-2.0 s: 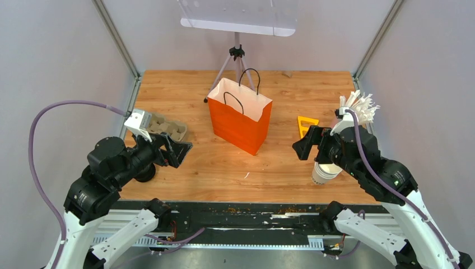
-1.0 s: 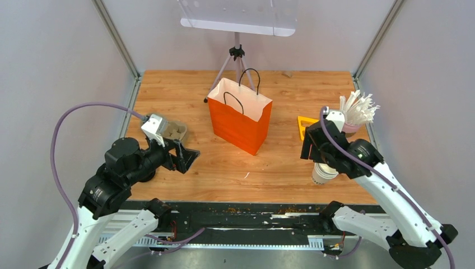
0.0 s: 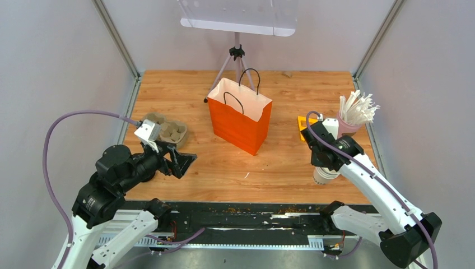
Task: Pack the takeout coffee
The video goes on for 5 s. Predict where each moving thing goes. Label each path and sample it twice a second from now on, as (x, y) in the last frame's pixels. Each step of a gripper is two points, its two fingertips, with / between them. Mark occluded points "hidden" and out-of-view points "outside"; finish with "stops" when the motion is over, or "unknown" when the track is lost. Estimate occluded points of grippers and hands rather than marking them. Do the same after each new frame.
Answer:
dark paper coffee cup: (327, 168) (327, 168) (328, 163) (332, 152) (302, 145) hidden hidden hidden hidden (243, 174) (243, 174)
robot's left gripper: (178, 145)/(196, 154) (176, 146)/(195, 156) (175, 146)/(194, 155) (164, 144)/(186, 150) (160, 143)/(183, 144) (148, 149)/(172, 143) (149, 154)/(173, 148) (154, 160)/(177, 153) (151, 163)/(170, 154) (130, 173)/(144, 159) (123, 178)/(132, 165)
robot's right gripper: (319, 160)/(323, 161) (321, 160)/(322, 160) (322, 152)/(323, 152) (328, 142)/(329, 142) (302, 140)/(303, 140) (253, 165)/(253, 165) (239, 178)/(239, 178) (240, 181)/(240, 179) (240, 185)/(242, 174) (242, 177)/(247, 162) (241, 180)/(245, 165)

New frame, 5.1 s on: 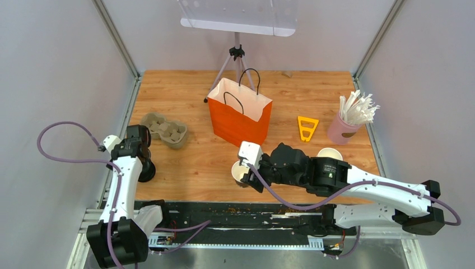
black cup lid: (143, 170) (143, 170) (143, 170) (143, 170) (143, 170) (143, 170) (142, 161) (155, 144) (190, 135) (212, 137) (223, 149)
robot's left gripper: (126, 179)/(134, 167) (125, 175)/(132, 166) (123, 173)/(129, 165) (124, 172)/(127, 168) (125, 172)/(127, 169) (126, 170)/(126, 170) (126, 165)/(126, 165) (138, 149)/(138, 149) (182, 139)/(182, 139) (209, 136)/(209, 136) (218, 148)/(218, 148)
robot's right gripper: (241, 180)/(246, 165) (242, 180)/(247, 166) (242, 180)/(247, 167) (243, 180)/(248, 167) (243, 179)/(249, 166) (243, 179)/(249, 166) (243, 180)/(248, 167) (234, 175)/(243, 159) (233, 169)/(246, 149) (229, 168)/(243, 141) (226, 167)/(238, 138)

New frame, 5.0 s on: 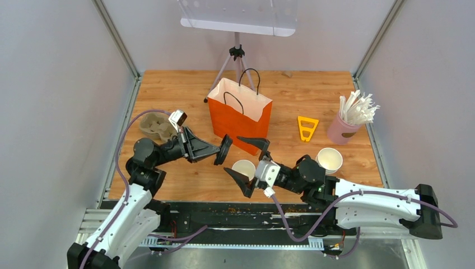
black cup lid: (223, 150) (226, 152) (226, 151) (230, 150) (237, 151) (239, 161) hidden (243, 171) stops
robot's left gripper: (220, 148)/(220, 148) (224, 150)/(224, 150) (225, 151)/(225, 151) (226, 154)/(224, 150) (210, 146)/(220, 142) (172, 153)/(192, 149) (166, 159)/(185, 153) (167, 161)/(186, 155) (167, 161)/(186, 155) (169, 161)/(188, 156) (192, 159)/(206, 157)
robot's right gripper: (224, 168)/(236, 138) (220, 165)/(231, 137) (220, 164)/(231, 138) (223, 162)/(233, 138) (235, 162)/(247, 141) (237, 173)/(250, 154) (243, 176)/(255, 158) (240, 179)/(250, 161) (240, 179)/(250, 160) (240, 180)/(250, 162) (247, 178)/(257, 165)

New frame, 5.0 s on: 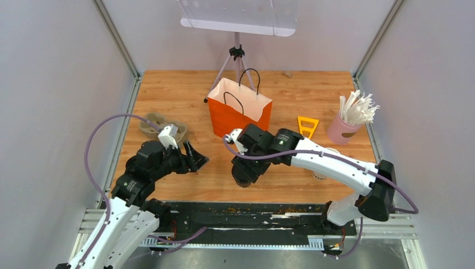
robot's left gripper: (195, 160)/(208, 159) (211, 168)/(220, 166) (222, 169)/(231, 168) (225, 168)/(233, 167) (227, 169)/(234, 169) (227, 169)/(234, 169) (228, 169)/(233, 168) stops
robot's right gripper: (248, 177)/(257, 167) (250, 167)/(251, 167) (247, 164)/(247, 164) (246, 167)/(246, 167) (245, 169)/(246, 169) (245, 170)/(245, 169) (245, 170)/(246, 170) (246, 170)/(246, 170) (247, 167)/(250, 165) (252, 166)/(255, 165) (254, 166)/(255, 166)

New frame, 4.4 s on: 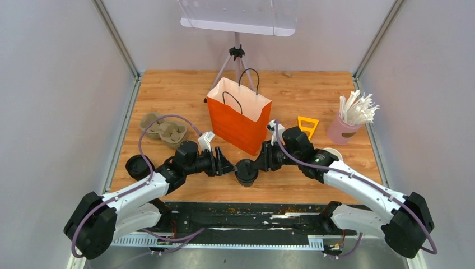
robot's left gripper: (230, 169)/(237, 169) (231, 169)/(237, 168) (233, 169)/(237, 169) (230, 179)/(235, 178) (226, 167)/(234, 167) (224, 165)/(233, 164) (228, 167)/(235, 166) (226, 172)/(231, 172) (226, 173)/(233, 173) (229, 178)/(235, 177) (230, 178)/(235, 177)
robot's right gripper: (252, 166)/(255, 164) (254, 166)/(256, 165) (254, 166)/(255, 166) (253, 165)/(256, 163) (251, 167)/(252, 166) (249, 170)/(250, 170) (248, 173)/(248, 173) (247, 174)/(248, 174) stops

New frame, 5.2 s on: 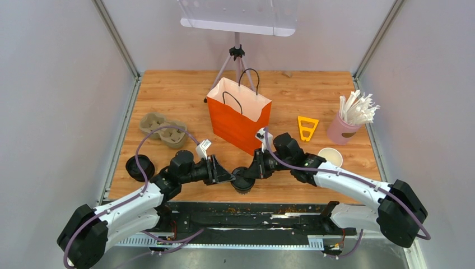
dark paper coffee cup: (243, 181) (243, 181) (242, 180) (242, 180) (243, 179) (243, 179) (243, 179) (243, 179) (243, 179) (245, 179) (254, 180)
robot's left gripper: (231, 178)/(234, 177) (228, 178)/(232, 177) (231, 178)/(234, 177) (228, 179)/(234, 177) (231, 177)/(236, 176) (229, 172)/(237, 170) (207, 150)/(223, 150) (169, 149)/(188, 148) (165, 153)/(184, 152) stops
robot's right gripper: (244, 176)/(244, 176) (245, 176)/(245, 176) (245, 175)/(246, 175) (246, 173)/(247, 172) (248, 174)/(248, 174) (249, 168)/(251, 167) (235, 178)/(253, 165) (234, 180)/(252, 165) (235, 182)/(252, 167) (235, 181)/(250, 168) (241, 182)/(255, 170)

